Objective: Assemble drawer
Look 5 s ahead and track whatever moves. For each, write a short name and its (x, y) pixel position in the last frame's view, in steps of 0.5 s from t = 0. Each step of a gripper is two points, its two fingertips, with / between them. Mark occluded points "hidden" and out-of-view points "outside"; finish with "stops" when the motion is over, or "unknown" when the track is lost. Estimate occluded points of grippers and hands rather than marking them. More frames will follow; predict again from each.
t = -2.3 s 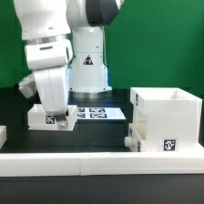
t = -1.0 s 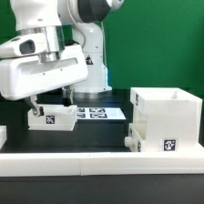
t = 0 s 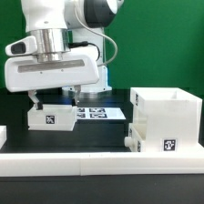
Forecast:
white drawer with knob: (52, 117) (52, 117) (52, 117) (52, 117) (52, 117) (51, 118) (56, 115) (69, 105) (69, 108) (70, 112) (81, 113)
gripper: (40, 110)/(70, 107) (50, 106)/(77, 104) (51, 109)/(78, 108) (57, 120)/(83, 118) (64, 121)/(79, 121) (71, 121)/(72, 121) (77, 117)/(79, 116) (90, 105)/(92, 105) (83, 110)/(84, 109) (79, 110)/(80, 110) (78, 111)/(79, 111)

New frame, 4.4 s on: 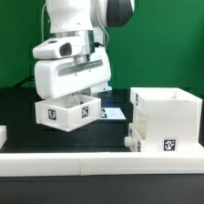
white drawer with knob: (68, 112) (78, 112) (87, 114) (92, 117) (109, 121) (112, 120) (114, 118) (114, 120) (116, 121) (119, 121) (123, 121)
gripper: (80, 110)/(81, 109) (78, 111)/(79, 110) (80, 111)/(79, 111) (84, 115)/(84, 114) (99, 119)/(99, 118) (102, 119)/(102, 118) (104, 116)/(104, 116) (104, 118)/(104, 118) (105, 120)/(105, 119) (109, 119)/(109, 118) (113, 119)/(113, 118)

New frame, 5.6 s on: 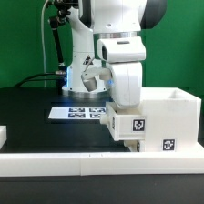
white drawer with knob: (134, 121) (134, 121) (134, 121) (134, 121) (134, 121) (134, 121) (142, 121) (145, 120) (146, 121) (147, 121) (149, 121)
gripper: (120, 119)/(120, 118) (123, 119)/(117, 112) (117, 103)/(110, 95) (93, 108)/(91, 98) (89, 113)/(87, 102) (97, 127)/(94, 115) (119, 129)/(115, 116) (121, 129)/(116, 116) (120, 129)/(115, 116) (124, 131)/(113, 119) (124, 131)/(116, 119)

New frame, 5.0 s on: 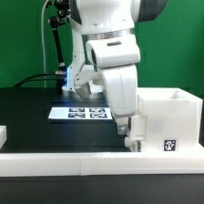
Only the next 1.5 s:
white drawer with knob: (149, 121) (155, 121) (160, 120) (160, 121)
gripper: (124, 131)/(116, 119) (122, 132)/(116, 119) (135, 132)/(127, 120) (122, 133)/(114, 121)

